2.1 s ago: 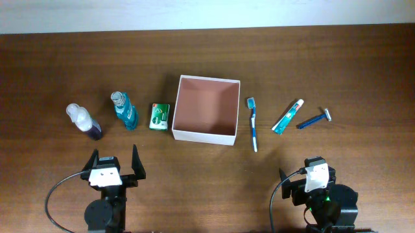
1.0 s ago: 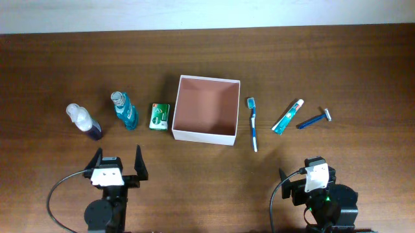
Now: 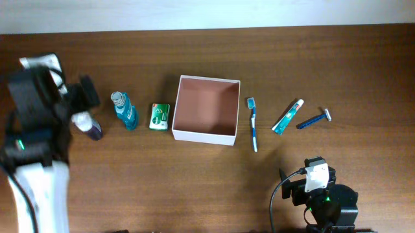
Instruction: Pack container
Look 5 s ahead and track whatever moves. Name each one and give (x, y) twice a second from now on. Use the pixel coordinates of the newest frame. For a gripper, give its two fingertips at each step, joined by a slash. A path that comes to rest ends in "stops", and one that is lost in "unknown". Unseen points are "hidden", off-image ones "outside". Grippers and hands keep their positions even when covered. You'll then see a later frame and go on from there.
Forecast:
purple pump bottle with white top: (85, 122) (85, 122) (85, 122) (82, 118) (80, 115) (134, 107) (188, 98) (221, 96) stops
robot's left gripper: (42, 95)/(85, 84) (47, 102)/(84, 90) (66, 121)/(93, 111) (78, 122)/(90, 117) (71, 115)/(85, 110) (134, 77)/(151, 78) (199, 82)/(212, 86) (211, 91)/(226, 97) (191, 85)/(219, 96) (98, 89)/(133, 88) (99, 98)/(126, 95)

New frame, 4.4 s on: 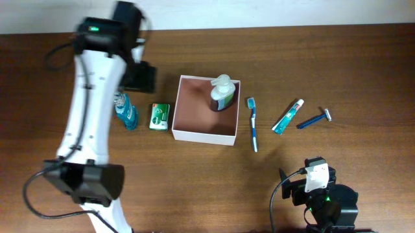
teal mouthwash bottle: (125, 111) (125, 111) (125, 111) (124, 111) (147, 85) (193, 86) (201, 91) (204, 93) stops
robot's left gripper: (113, 87)/(148, 90) (92, 96)/(120, 91) (111, 107)/(129, 105) (116, 108)/(126, 107) (137, 83)/(149, 84) (188, 81)/(199, 83) (183, 92)/(212, 97) (136, 86)/(168, 86) (135, 104)/(163, 105) (147, 124)/(165, 126) (145, 125)/(158, 125)

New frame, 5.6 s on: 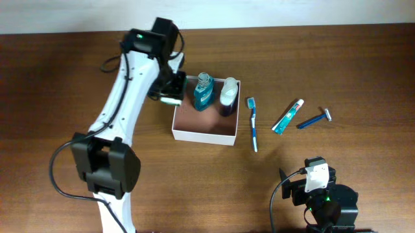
green and white soap box: (173, 92) (180, 98) (187, 104) (192, 109) stops
blue and white toothbrush: (253, 124) (253, 124) (253, 124) (253, 124) (253, 124) (253, 124) (253, 124) (254, 124) (258, 128) (262, 131) (224, 113)
robot's left gripper: (162, 95)/(178, 97) (168, 112)/(197, 113) (124, 100)/(158, 95) (79, 103)/(119, 94) stops
robot's right gripper: (280, 170)/(311, 162) (280, 170)/(311, 162) (280, 170)/(311, 162) (277, 156)/(308, 146) (268, 161)/(287, 151) (271, 118)/(299, 124) (252, 127)/(274, 129) (248, 125)/(265, 126) (248, 128)/(259, 128) (263, 138)/(263, 138) (235, 111)/(235, 111)

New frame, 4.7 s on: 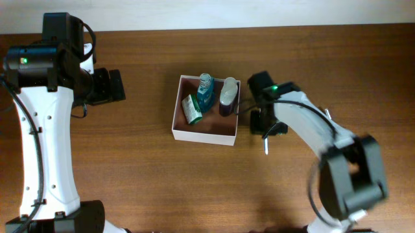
blue and white toothbrush: (265, 126) (196, 104) (201, 124) (203, 132) (203, 132) (203, 132) (203, 132) (203, 132) hidden hidden hidden
teal toothpaste tube: hidden (288, 117) (288, 117) (288, 117) (288, 117) hidden hidden hidden hidden (207, 125) (207, 125)
robot's right gripper: (265, 134)/(265, 134) (207, 116)/(207, 116) (203, 124)/(212, 108) (272, 98)/(292, 98) (279, 112)/(293, 118) (284, 121)/(286, 122) (269, 114)/(269, 114) (209, 121)/(209, 121) (212, 125)/(224, 111) (303, 107)/(320, 114) (303, 118)/(315, 126)

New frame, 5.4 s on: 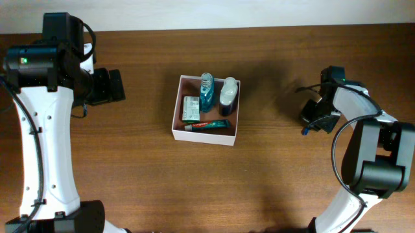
blue disposable razor: (315, 120) (270, 115) (195, 113) (196, 121) (198, 129) stops
robot's left gripper: (78, 103)/(118, 94) (78, 103)/(118, 94) (78, 103)/(118, 94) (78, 103)/(118, 94) (78, 103)/(118, 94) (78, 103)/(118, 94) (78, 103)/(118, 94) (78, 103)/(118, 94) (78, 103)/(118, 94) (76, 101)/(116, 92) (76, 93)/(118, 84)
robot's right gripper: (307, 128)/(307, 128) (258, 111)/(259, 111) (204, 122)/(204, 122) (207, 127)/(224, 96) (239, 135)/(274, 110) (288, 125)/(333, 113) (290, 151)/(323, 148) (278, 163)/(308, 157) stops

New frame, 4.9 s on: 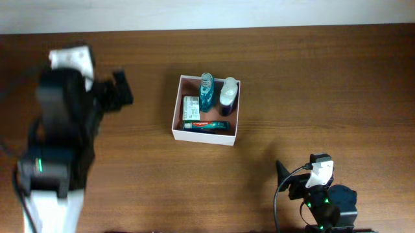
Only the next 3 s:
robot's left gripper: (76, 79)/(119, 71) (87, 149)/(123, 139) (97, 160)/(130, 151) stops

